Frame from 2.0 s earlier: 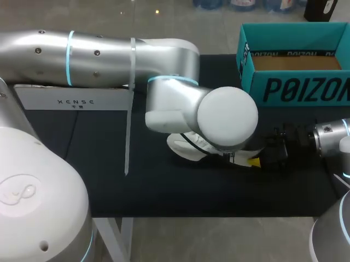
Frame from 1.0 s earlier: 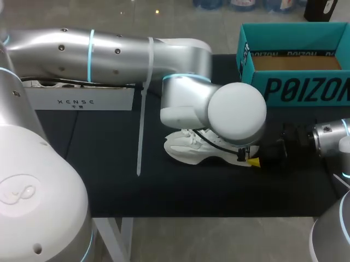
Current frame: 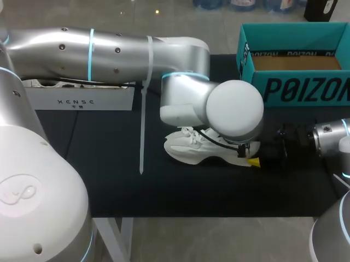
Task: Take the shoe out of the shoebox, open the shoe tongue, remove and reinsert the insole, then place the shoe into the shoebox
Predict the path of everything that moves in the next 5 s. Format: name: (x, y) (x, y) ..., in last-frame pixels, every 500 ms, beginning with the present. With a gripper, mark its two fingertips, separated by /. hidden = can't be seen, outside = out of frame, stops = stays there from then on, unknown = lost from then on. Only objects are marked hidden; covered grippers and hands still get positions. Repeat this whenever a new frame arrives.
blue and black insole: hidden (250, 111) (241, 94) (224, 67) (219, 47) (214, 27) (212, 22) (207, 22) (199, 28) (191, 35) (188, 39)
left gripper: (240, 140)/(240, 135) (255, 121)/(254, 116) (250, 92)/(248, 85) (229, 62)/(226, 54) (221, 38)/(219, 33) (214, 15)/(212, 12) (211, 13)/(210, 10) (205, 10)/(204, 7) (197, 9)/(196, 8) (189, 12)/(188, 13) (186, 18)/(185, 19)

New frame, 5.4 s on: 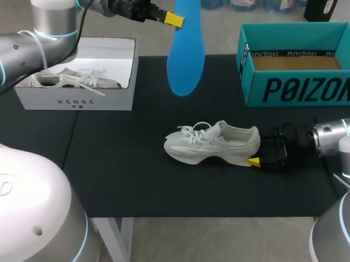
blue and black insole: (186, 41) (186, 41) (186, 41) (186, 41) (186, 41) (186, 41) (189, 46) (192, 51) (191, 51) (189, 49) (187, 47)
left gripper: (183, 22)/(182, 23) (184, 21)/(183, 23) (184, 21)/(183, 23) (184, 21)/(183, 23) (184, 21)/(183, 23) (184, 21)/(183, 23) (187, 27)/(186, 29) (190, 33)/(189, 34) (189, 32)/(188, 33) (186, 29)/(185, 31) (184, 27)/(183, 29)
right gripper: (247, 160)/(247, 138) (248, 160)/(248, 135) (266, 153)/(265, 128) (272, 145)/(269, 119) (277, 137)/(272, 110) (283, 128)/(276, 101) (282, 128)/(275, 100) (280, 127)/(273, 100) (269, 126)/(264, 98) (256, 124)/(253, 97) (246, 127)/(244, 99)

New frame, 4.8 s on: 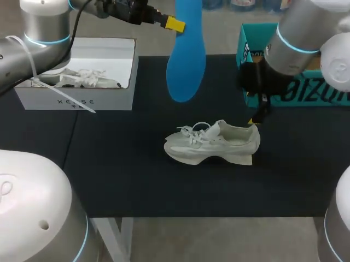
white sneaker: (212, 144) (212, 144) (212, 144) (214, 143) (217, 142) (231, 133) (235, 129) (236, 129) (239, 122) (241, 116) (240, 117)
right gripper: (248, 123)/(246, 96) (243, 131)/(241, 105) (238, 139)/(235, 115) (238, 137)/(235, 119) (240, 128)/(238, 120) (254, 115)/(251, 109) (256, 113)/(255, 106) (260, 120)/(259, 114) (263, 125)/(263, 120) (263, 128)/(264, 123) (259, 131)/(261, 128)

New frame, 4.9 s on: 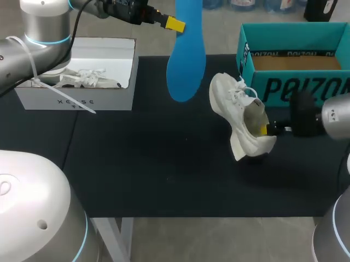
white sneaker: (241, 116) (237, 119) (236, 126) (232, 132) stops
right gripper: (261, 131)/(262, 128) (254, 132)/(257, 129) (246, 131)/(251, 135) (238, 133)/(246, 144) (236, 132)/(252, 140) (241, 118)/(263, 129) (255, 107)/(274, 122) (268, 91)/(279, 112) (267, 66)/(270, 97) (250, 52)/(249, 87) (230, 48)/(227, 83)

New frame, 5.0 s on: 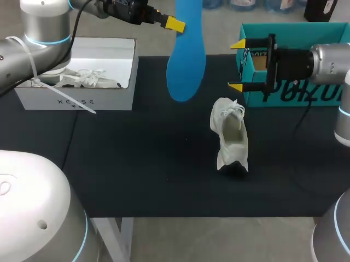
blue and black insole: (187, 47) (187, 47) (187, 47) (186, 51) (181, 72) (178, 87) (177, 91) (191, 65) (204, 55) (209, 68) (213, 77)
left gripper: (184, 27)/(183, 29) (184, 27)/(183, 29) (184, 27)/(183, 29) (183, 32)/(182, 32) (176, 62)/(175, 60) (171, 83)/(170, 80) (171, 89)/(170, 85) (185, 64)/(183, 58) (198, 54)/(195, 53) (204, 66)/(200, 72) (208, 77)/(203, 83)
right gripper: (230, 48)/(227, 83) (224, 45)/(222, 81) stops

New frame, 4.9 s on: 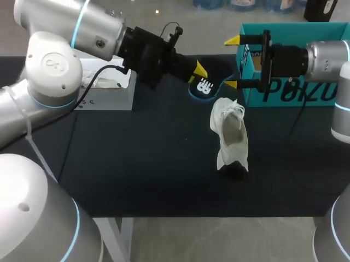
blue and black insole: (212, 77) (217, 77) (219, 75) (219, 78) (219, 74) (219, 74) (219, 83) (218, 95) (218, 103) stops
left gripper: (207, 77)/(202, 83) (213, 77)/(208, 83) (216, 77)/(211, 85) (212, 78)/(202, 92) (196, 54)/(170, 79) (211, 42)/(178, 60) (215, 39)/(179, 55) (215, 39)/(179, 53) (219, 41)/(181, 52) (225, 44)/(187, 53) (217, 24)/(180, 41)
right gripper: (224, 44)/(222, 80) (224, 46)/(223, 79) (223, 58)/(223, 69) (223, 61)/(223, 65) (223, 61)/(223, 65) (223, 61)/(223, 65) (222, 69)/(223, 73) (221, 79)/(222, 83) (221, 85)/(221, 90) stops

